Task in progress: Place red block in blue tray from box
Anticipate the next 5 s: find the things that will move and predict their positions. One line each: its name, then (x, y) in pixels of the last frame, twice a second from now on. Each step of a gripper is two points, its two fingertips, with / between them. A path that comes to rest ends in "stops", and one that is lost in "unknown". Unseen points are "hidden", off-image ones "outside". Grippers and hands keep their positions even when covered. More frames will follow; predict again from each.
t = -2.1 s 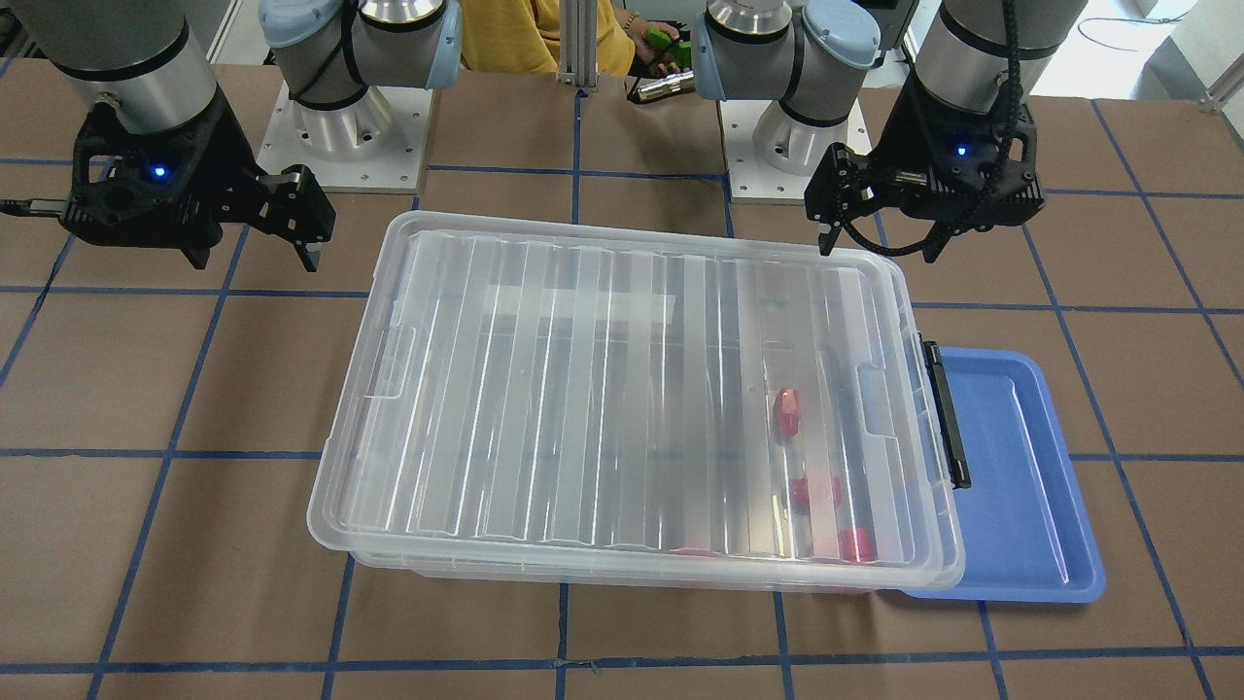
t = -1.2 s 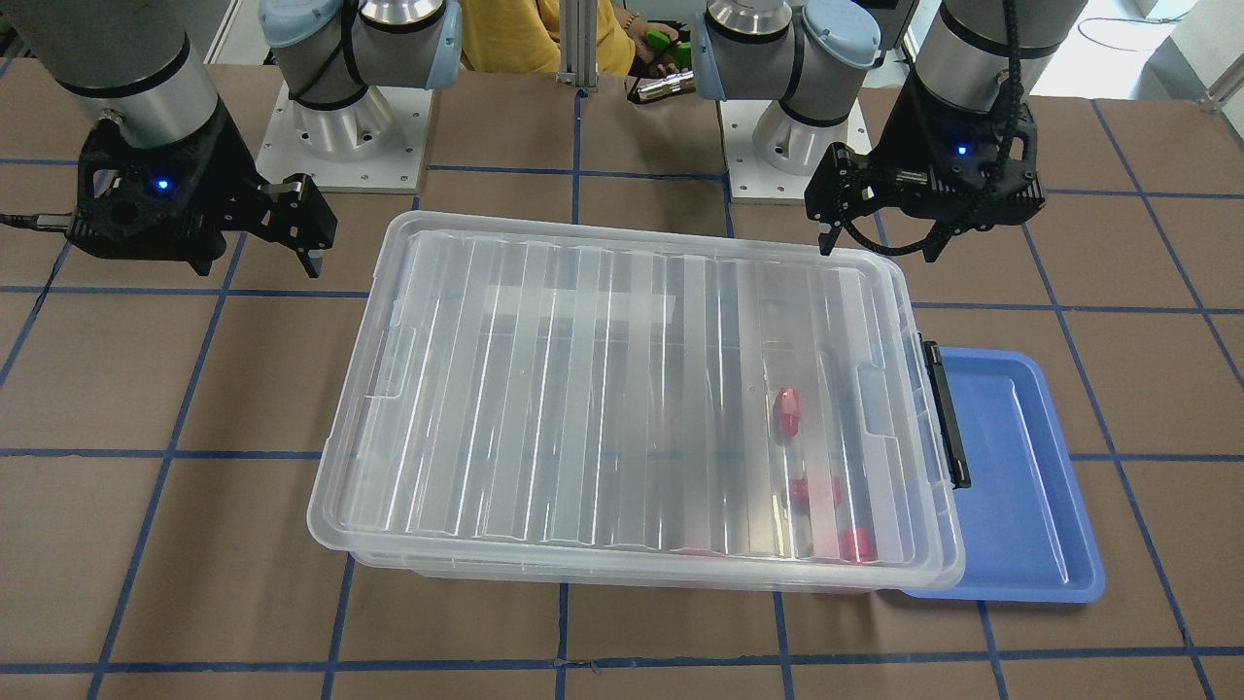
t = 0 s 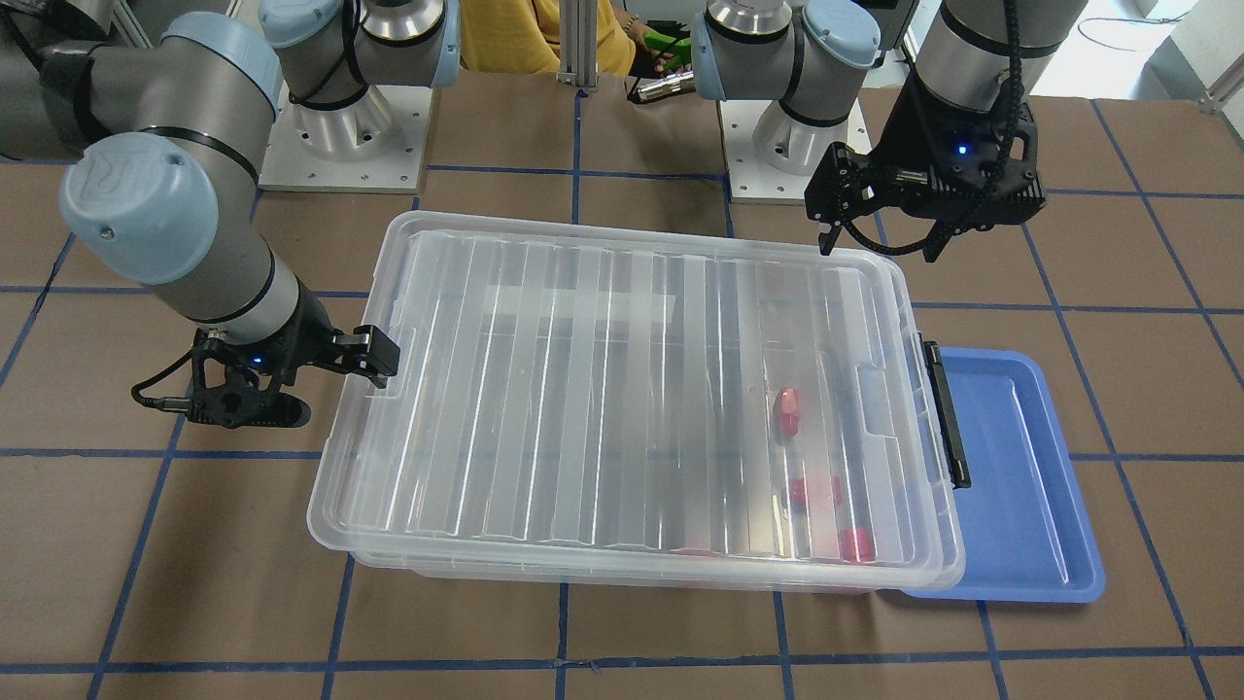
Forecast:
clear plastic box lid: (634, 395) (634, 395) (631, 395) (621, 395) (591, 395) (560, 395) (530, 395) (502, 393) (482, 392) (471, 391) (461, 391)
robot's right gripper: (379, 378)/(296, 375) (377, 384)/(294, 380) (368, 387)/(285, 382) (360, 387)/(278, 381) (334, 389)/(250, 382) (304, 394)/(219, 384) (261, 394)/(174, 386) (233, 391)/(143, 386) (200, 388)/(110, 385) (193, 387)/(102, 385) (188, 387)/(97, 385)

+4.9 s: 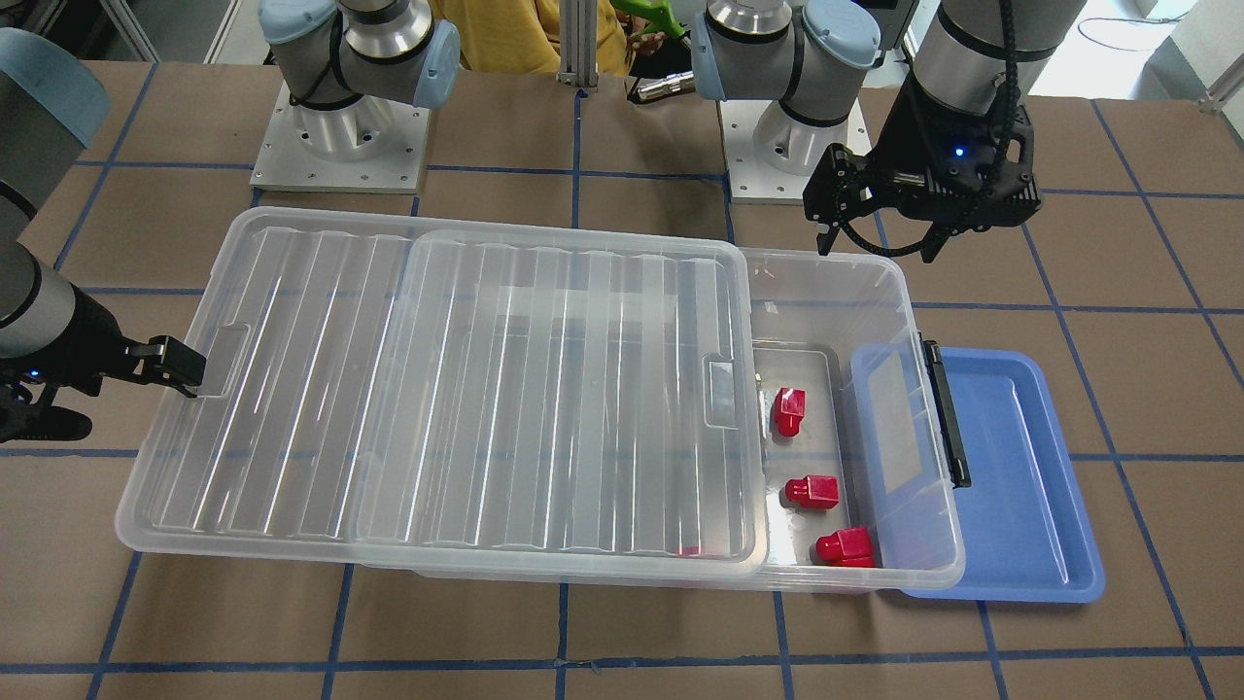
robot's left gripper: (915, 262)/(823, 254) (914, 262)/(821, 255) (904, 270)/(814, 262) (881, 304)/(799, 291) (862, 359)/(788, 350) (841, 377)/(772, 375) (824, 388)/(757, 385) (821, 399)/(755, 394) (825, 401)/(760, 396) (819, 401)/(757, 397) (803, 402)/(766, 400)
robot's right gripper: (191, 387)/(100, 385) (186, 386)/(94, 385) (174, 364)/(78, 362) (178, 276)/(75, 272) (249, 269)/(150, 259) (266, 263)/(170, 253) stops

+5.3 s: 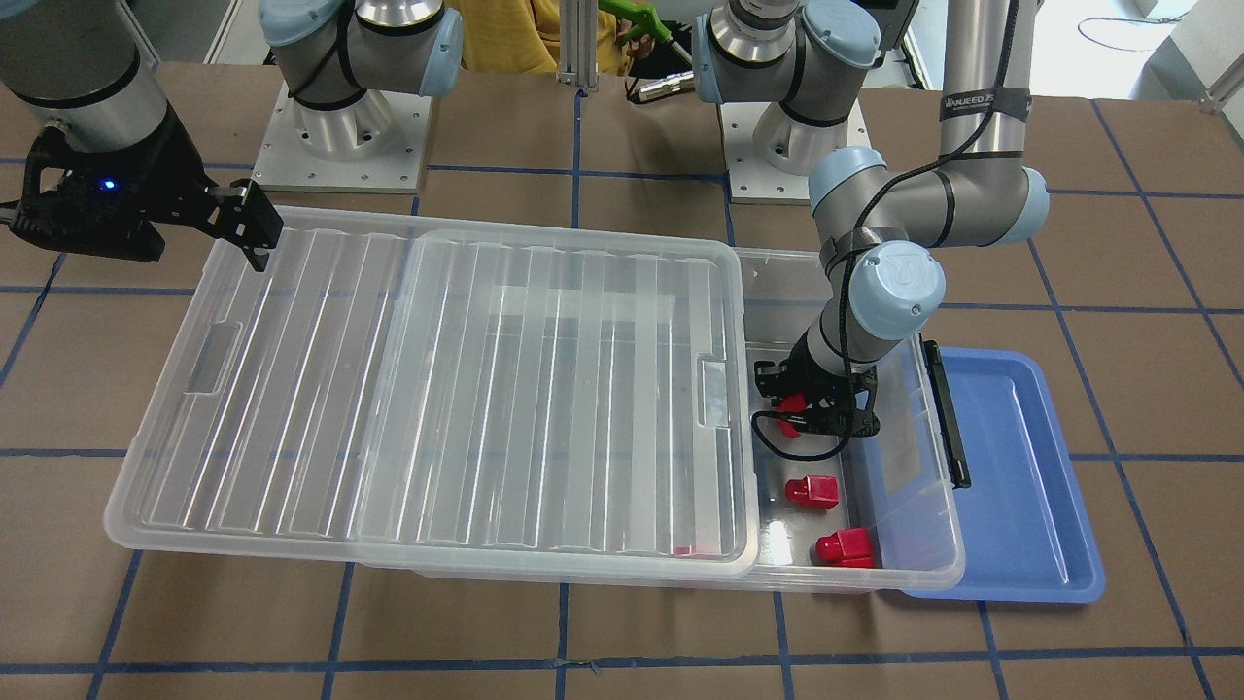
clear plastic box lid: (457, 391) (457, 391) (457, 391) (457, 391) (458, 391) (463, 391) (467, 391) (494, 392) (534, 393) (575, 395) (599, 395)
red block: (789, 412) (826, 402) (902, 410) (983, 420) (1024, 432) (1004, 446) (984, 461) stops
robot's left gripper: (796, 402)/(773, 401) (829, 392)/(803, 390) (892, 347)/(862, 345) (1022, 372)/(993, 367) (1028, 434)/(1002, 429) (994, 456)/(970, 451) (1002, 458)/(963, 451) (1042, 431)/(975, 418) (1047, 368)/(966, 352) (959, 310)/(866, 295) (893, 269)/(801, 260)
robot's right gripper: (260, 265)/(163, 253) (260, 265)/(164, 253) (236, 269)/(140, 255) (126, 304)/(30, 290) (131, 341)/(39, 331) (154, 355)/(67, 347) (165, 356)/(79, 350) (202, 359)/(115, 358) (249, 361)/(163, 366) (289, 358)/(203, 367) (321, 352)/(235, 366)

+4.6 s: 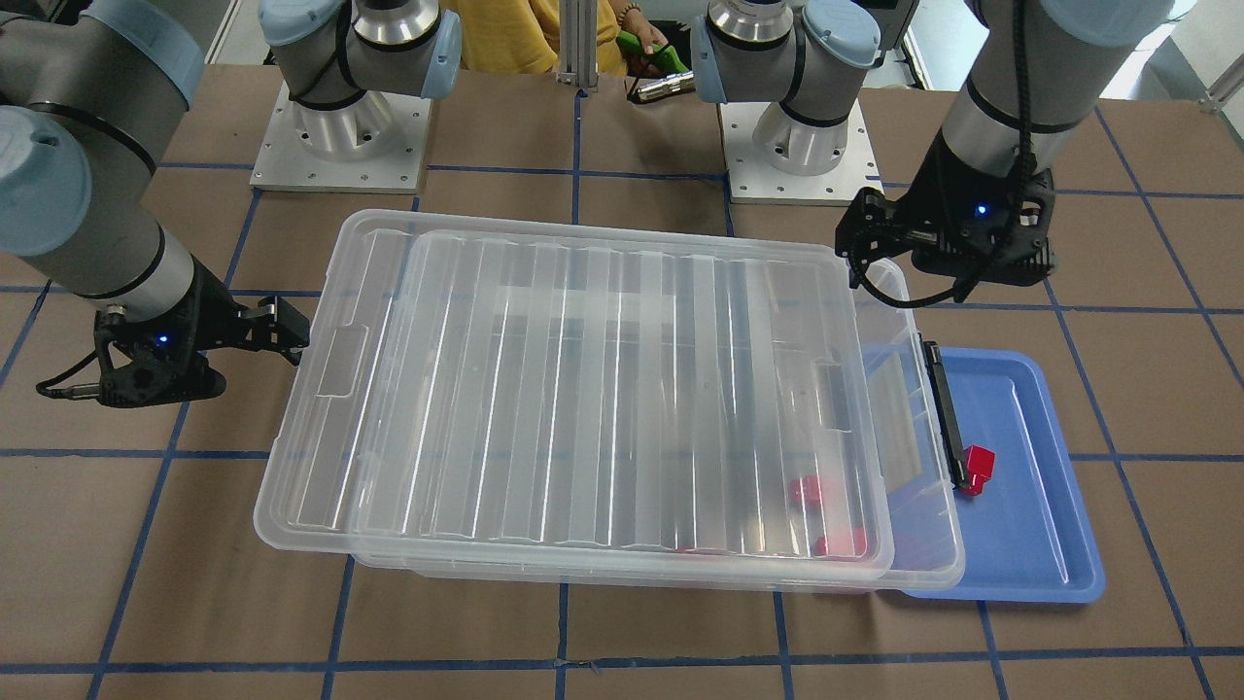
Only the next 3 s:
clear plastic box lid: (581, 395) (602, 395) (623, 395) stops
robot's left gripper: (946, 301)/(853, 287) (890, 269)/(798, 259) (898, 261)/(804, 253) (906, 263)/(810, 255) (911, 265)/(815, 257) stops
robot's right gripper: (294, 357)/(208, 367) (326, 351)/(241, 365) (340, 350)/(255, 365) (328, 351)/(238, 366) (305, 298)/(206, 307) (311, 261)/(212, 267) (319, 248)/(220, 255)

